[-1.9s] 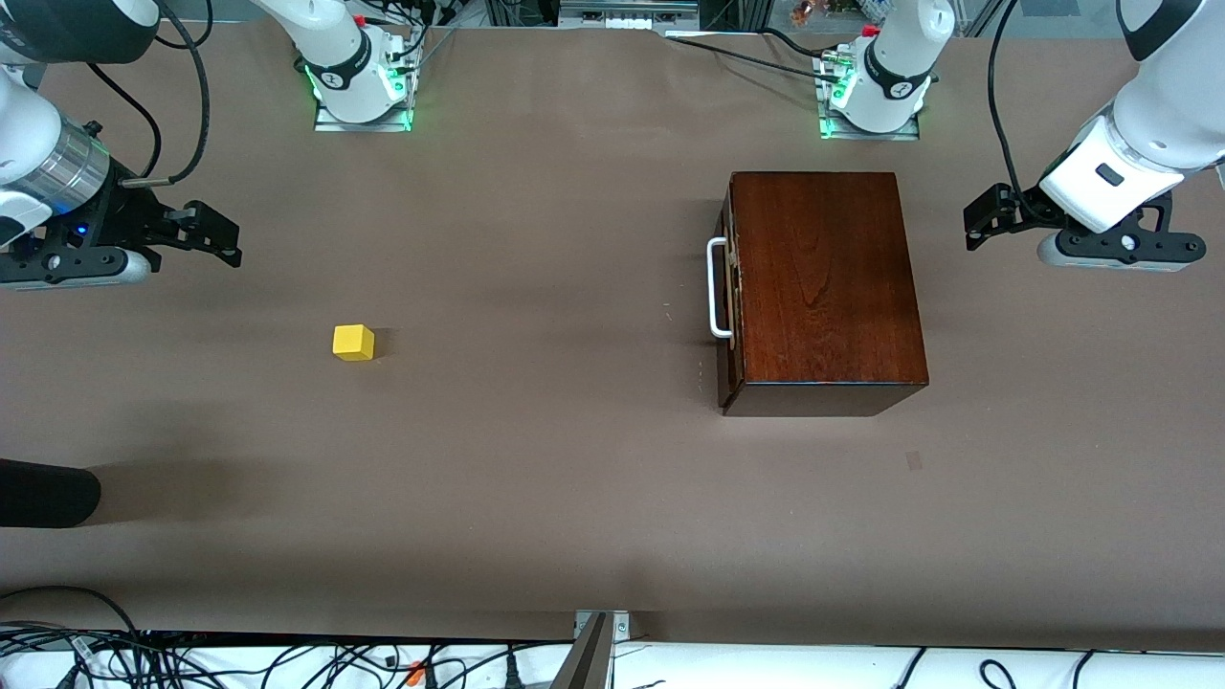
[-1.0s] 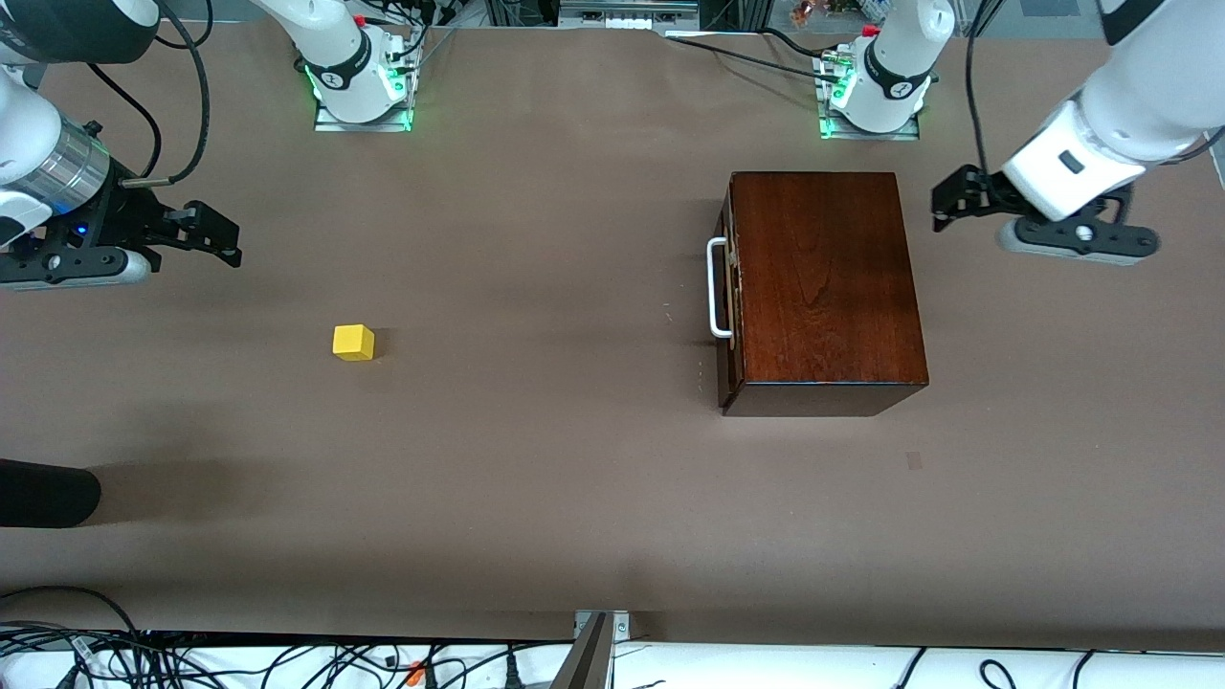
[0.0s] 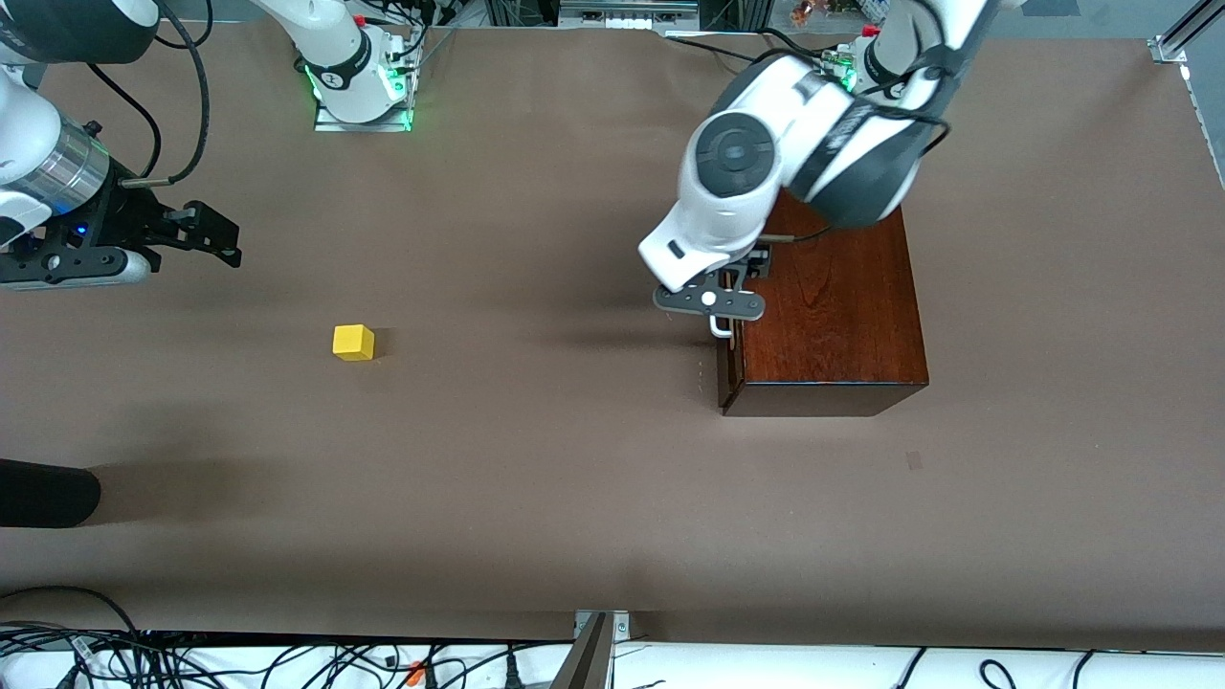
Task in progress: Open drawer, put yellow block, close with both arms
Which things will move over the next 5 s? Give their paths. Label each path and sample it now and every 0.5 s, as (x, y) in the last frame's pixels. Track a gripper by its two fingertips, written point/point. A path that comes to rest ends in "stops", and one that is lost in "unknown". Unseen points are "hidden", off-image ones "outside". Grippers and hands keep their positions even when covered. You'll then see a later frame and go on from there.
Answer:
wooden drawer with white handle: (804, 289) (804, 289) (804, 289) (804, 289) (804, 289) (801, 289) (789, 289) (781, 289) (775, 289) (766, 289) (757, 289)
robot's left gripper: (676, 268)/(738, 275) (662, 284)/(717, 284) (662, 299)/(713, 297) (666, 305)/(718, 302) (668, 307)/(719, 303) (656, 310)/(709, 304) (637, 307)/(689, 302) (633, 307)/(686, 302) (626, 309)/(679, 301) (618, 310)/(671, 300) (608, 309)/(661, 300)

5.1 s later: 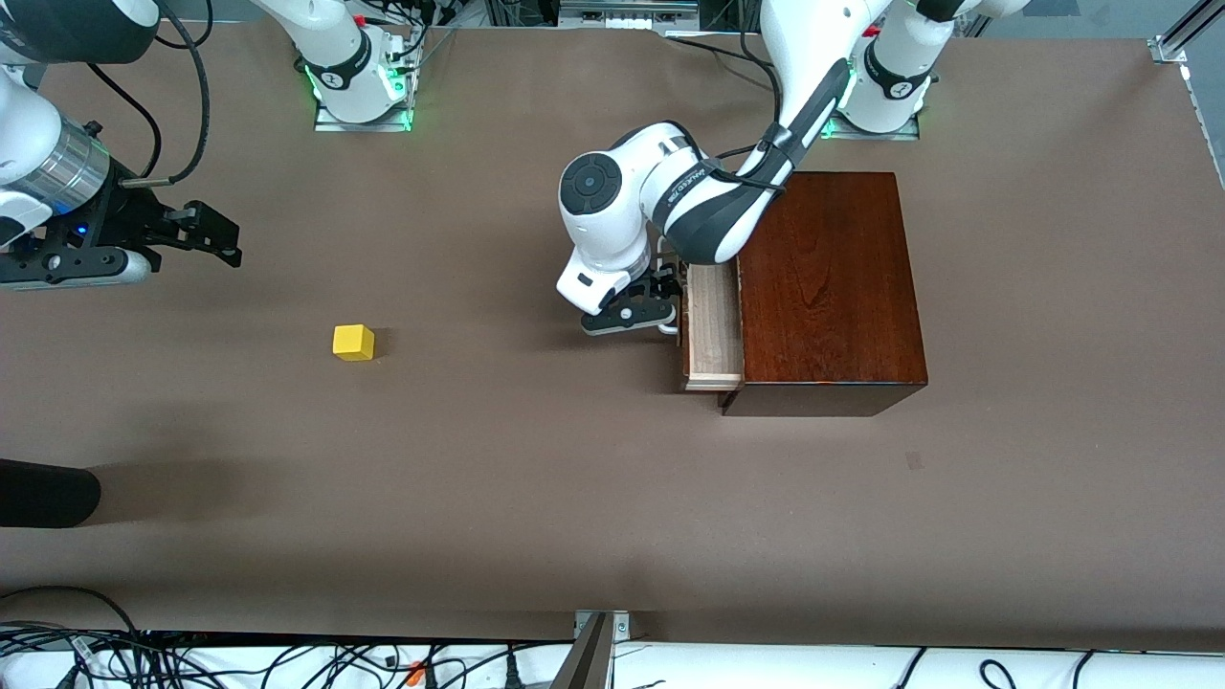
robot's left gripper: (608, 309)/(661, 300) (604, 308)/(657, 300) (601, 308)/(654, 300) (597, 307)/(650, 299) (593, 298)/(647, 290) (573, 261)/(627, 255) (662, 270)/(728, 271) (846, 269)/(924, 288) (905, 257)/(979, 273) (974, 250)/(1049, 257) (966, 241)/(1040, 249)
robot's right gripper: (162, 265)/(236, 261) (162, 265)/(236, 261) (162, 265)/(236, 261) (161, 266)/(235, 262) (158, 273)/(232, 269) (164, 285)/(237, 282) (177, 295)/(249, 291) (225, 327)/(290, 323) (280, 349)/(336, 346) (303, 338)/(354, 335) (316, 340)/(364, 339)

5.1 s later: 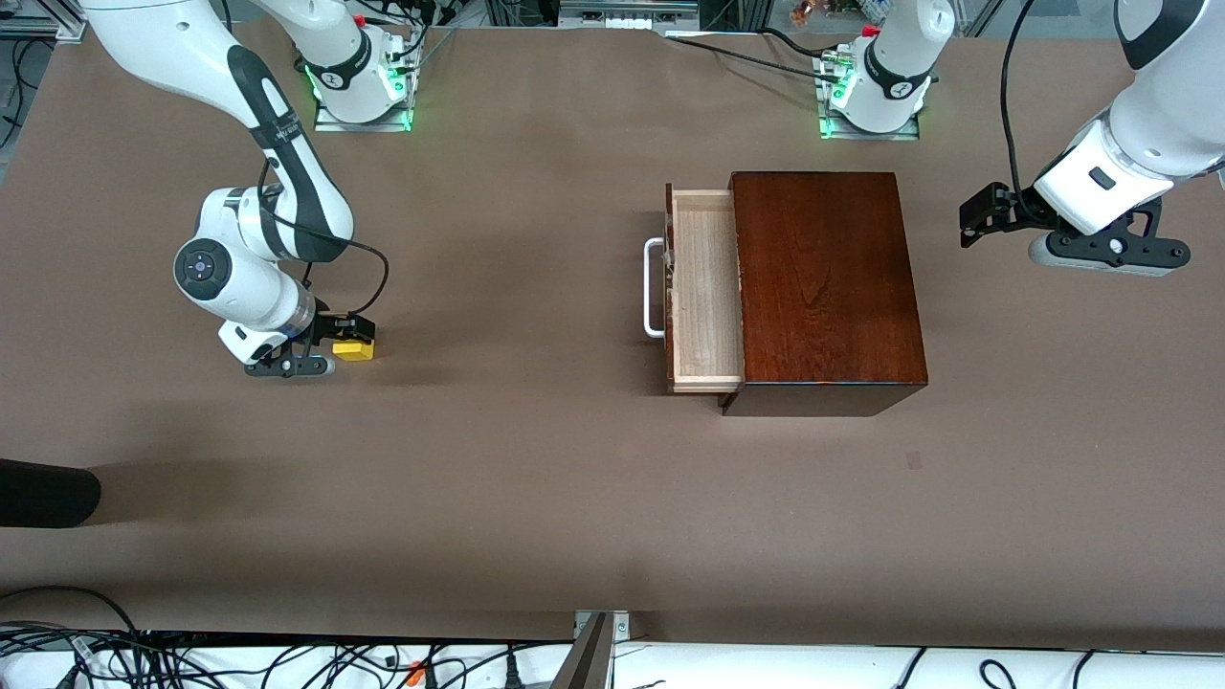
yellow block: (352, 343) (349, 343) (350, 348) (391, 339) (512, 293) (658, 235) (681, 251) (690, 261) (697, 256) (700, 269) (699, 272)
robot's right gripper: (317, 340)/(366, 339) (327, 340)/(363, 339) (332, 344)/(360, 343) (352, 346)/(384, 338) (511, 286)/(541, 263) (649, 242)/(667, 214) (669, 267)/(676, 237) (686, 271)/(690, 241) (694, 264)/(695, 235) (697, 278)/(697, 249) (696, 280)/(695, 252)

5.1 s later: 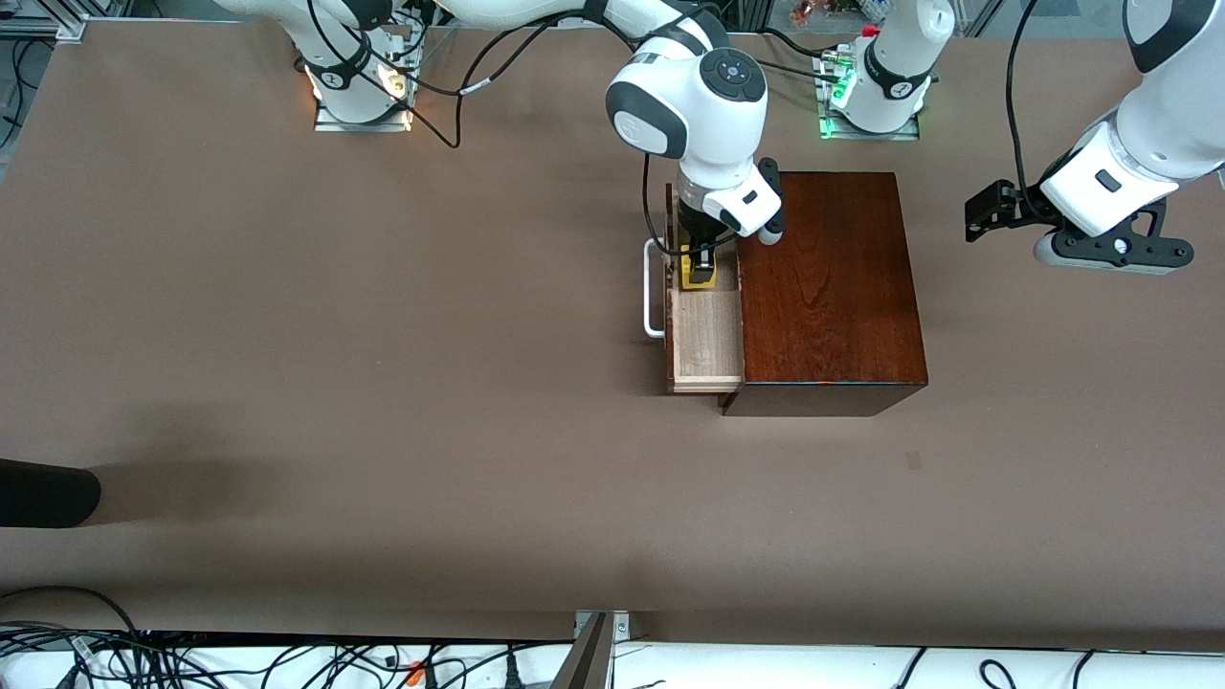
robot's left gripper: (971, 235)/(1044, 242) (971, 234)/(1044, 241) (971, 234)/(1044, 241) (971, 234)/(1044, 241) (971, 234)/(1044, 241) (971, 234)/(1044, 241) (970, 234)/(1044, 240) (970, 233)/(1043, 240) (969, 233)/(1043, 240) (914, 229)/(983, 243) (739, 209)/(790, 249)
robot's right gripper: (696, 280)/(695, 252) (695, 279)/(694, 252) (692, 282)/(691, 255) (695, 288)/(694, 242) (640, 276)/(657, 220) (393, 299)/(448, 240) (225, 285)/(294, 251) (192, 260)/(265, 241) (165, 260)/(241, 245) stops

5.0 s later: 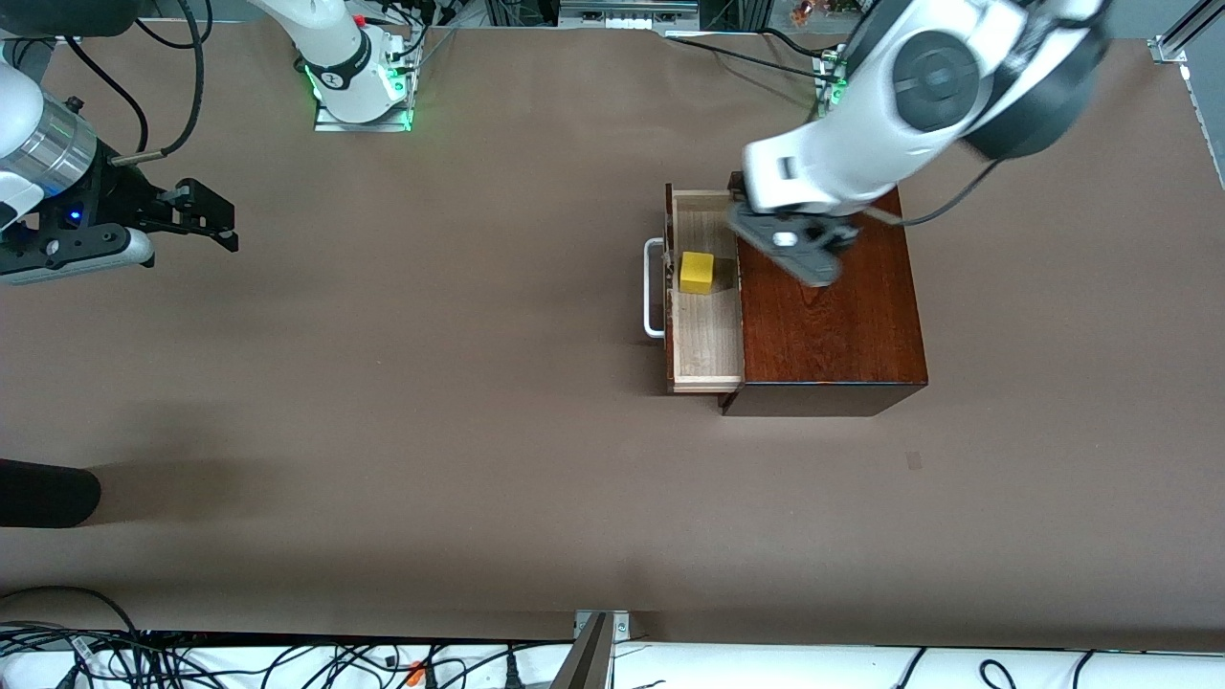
wooden drawer with white handle: (741, 289) (741, 289) (741, 289) (747, 289) (771, 289) (797, 289) stops
robot's left gripper: (743, 209)/(796, 248) (639, 265)/(647, 285) (604, 294)/(604, 295) (635, 299)/(635, 300) (668, 299)/(668, 299) (692, 300)/(692, 301) (706, 305)/(706, 307) (706, 290)/(709, 325) (741, 251)/(771, 310) (873, 302)/(946, 340) (968, 279)/(1049, 293)

